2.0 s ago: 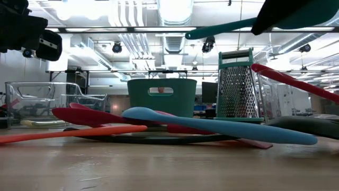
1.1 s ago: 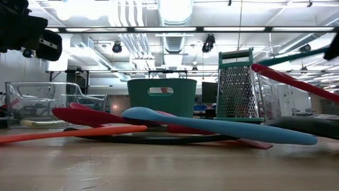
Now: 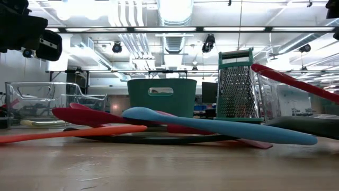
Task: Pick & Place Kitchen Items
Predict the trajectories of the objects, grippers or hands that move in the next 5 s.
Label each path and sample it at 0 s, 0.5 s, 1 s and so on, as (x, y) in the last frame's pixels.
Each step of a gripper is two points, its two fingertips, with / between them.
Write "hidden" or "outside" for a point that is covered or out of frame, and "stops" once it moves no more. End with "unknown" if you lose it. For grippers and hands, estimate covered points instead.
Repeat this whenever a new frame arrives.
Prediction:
teal spatula: (307, 112) (313, 117) stops
orange spatula: (61, 134) (61, 134) (61, 134) (61, 134) (61, 134) (61, 134) (61, 134) (61, 134) (61, 134) (59, 134) (52, 131)
black turner: (217, 136) (217, 136) (217, 136) (217, 136) (217, 136) (217, 136) (217, 136) (217, 136) (217, 136) (216, 136) (209, 136)
robot's right gripper: outside (323, 65)/(329, 65) (268, 15)/(273, 24) outside (178, 28)/(184, 33) (115, 67)/(126, 69) (80, 69)/(96, 69) (96, 95)/(107, 92) (114, 123)/(121, 118) (121, 131)/(126, 126) (112, 147)/(116, 142)

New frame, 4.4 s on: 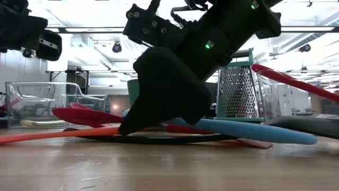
orange spatula: (61, 134) (53, 131) (46, 129) (39, 117) (67, 78) (135, 27) (192, 16) (250, 41) (307, 66) (316, 94) (316, 113)
light blue spoon: (219, 126) (216, 128) (214, 130) stops
black turner: (217, 136) (210, 136) (203, 136) (199, 136) stops
robot's right gripper: (121, 131)/(126, 126) (114, 149)/(118, 143) (105, 140)/(108, 137) (99, 125)/(102, 121) (119, 77)/(122, 75) (217, 11)/(217, 10) outside outside outside outside outside

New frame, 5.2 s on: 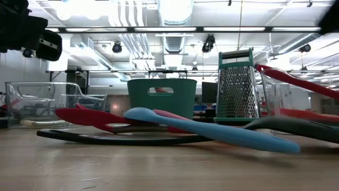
pink spatula: (206, 128) (206, 128) (206, 128) (206, 128) (206, 128) (206, 128) (206, 127) (204, 121) (204, 85) (244, 24) (288, 30)
solid red spoon: (139, 121) (139, 121) (139, 121) (139, 121) (139, 121) (142, 121) (146, 121) stops
robot's right gripper: (319, 27)/(319, 34) (227, 22)/(232, 29) (184, 39)/(195, 46) (167, 78)/(181, 81) (167, 113)/(179, 110) (170, 125)/(180, 121) (174, 123)/(177, 122) (173, 120)/(176, 119) (170, 80)/(172, 80) (201, 24)/(202, 26) (268, 28)/(268, 29)

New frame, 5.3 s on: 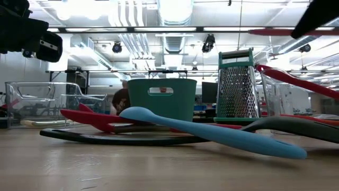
pink spatula: (315, 33) (326, 81) (323, 123) (325, 126) stops
robot's right gripper: (293, 37)/(293, 38) (319, 81)/(319, 80) (320, 88)/(322, 85) (266, 18)/(271, 24) outside (196, 19)/(202, 23) (185, 16)/(189, 19) (156, 23)/(163, 31) (140, 46)/(154, 59) (126, 78)/(144, 85) (135, 108)/(151, 106)

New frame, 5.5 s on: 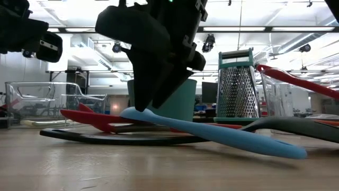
light blue spoon: (213, 133) (213, 133) (210, 133) (206, 132) (203, 132) (202, 132) (202, 132) (191, 121) (157, 88) (151, 62) (154, 40)
solid red spoon: (147, 121) (147, 121) (145, 122) (143, 122) (141, 123) (141, 123) (141, 123) (136, 122) stops
black turner: (200, 136) (200, 136) (203, 135) (205, 135) (208, 134) (208, 134) (208, 134) (219, 131) stops
robot's right gripper: (140, 109)/(154, 107) (143, 119)/(160, 116) (145, 123)/(157, 120) (150, 123)/(154, 122) (152, 122)/(153, 121) (146, 120)/(154, 119) (147, 132)/(161, 128) (151, 126)/(153, 126) (124, 89)/(127, 90) (124, 34)/(127, 34) (144, 37)/(146, 37)

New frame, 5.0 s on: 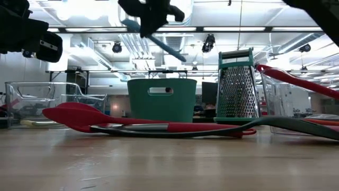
light blue spoon: (154, 40) (164, 73) (172, 93) hidden hidden hidden hidden hidden hidden hidden hidden
solid red spoon: (135, 121) (135, 121) (135, 121) (135, 121) (135, 121) (135, 121) (135, 121) (135, 121) (135, 120) (116, 73) (135, 32)
green plastic basket: (162, 101) (164, 101) (172, 100) stops
robot's right gripper: (144, 37)/(146, 37) (157, 76)/(158, 76) (165, 96)/(167, 96) (155, 88)/(162, 86) (121, 74)/(125, 73) (81, 98)/(86, 91) (77, 116)/(83, 107) (77, 117)/(80, 112) (74, 113)/(75, 112) (67, 38)/(68, 38) outside

